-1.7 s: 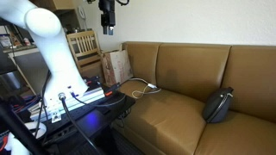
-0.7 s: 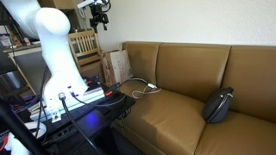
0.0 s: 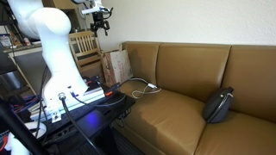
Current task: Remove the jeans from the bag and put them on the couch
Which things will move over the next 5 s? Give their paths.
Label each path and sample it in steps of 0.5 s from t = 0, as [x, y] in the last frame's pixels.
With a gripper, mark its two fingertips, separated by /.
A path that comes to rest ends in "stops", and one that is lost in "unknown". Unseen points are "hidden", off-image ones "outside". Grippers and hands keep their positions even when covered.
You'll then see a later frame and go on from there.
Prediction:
gripper: [107, 35]/[97, 37] [107, 35]/[97, 35] [107, 36]/[98, 36] [108, 40]/[100, 38] [110, 42]/[102, 40] [114, 47]/[108, 45] [117, 50]/[111, 49] [117, 51]/[111, 51] [117, 55]/[112, 55] [119, 58]/[114, 58] [120, 59]/[115, 59]

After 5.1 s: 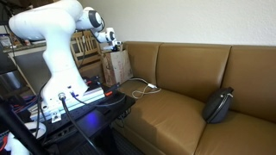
blue jeans: hidden hidden hidden [114, 57] [113, 52] [113, 47] [113, 40] [113, 37] [117, 32] [125, 26] [132, 24]
gripper: [120, 60]/[115, 60] [119, 60]/[117, 60] [116, 56]/[115, 55] [113, 41]/[112, 41] [107, 28]/[106, 28] [107, 21]/[106, 20] outside outside outside outside outside

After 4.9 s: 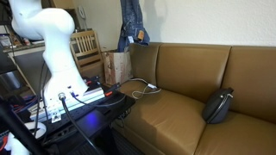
blue jeans: [132, 26] [132, 19] [157, 23] [166, 25] [162, 26] [157, 26] [154, 27] [152, 29] [151, 30] [152, 41] [162, 55]

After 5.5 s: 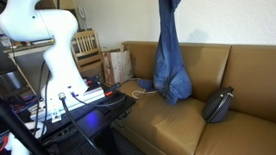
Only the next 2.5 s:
blue jeans: [170, 69] [170, 70] [170, 75] [170, 77] [170, 79] [173, 78]
gripper: outside outside [168, 28]/[169, 27] [172, 34]/[174, 33] [172, 47]/[173, 47] [182, 47]/[183, 47]

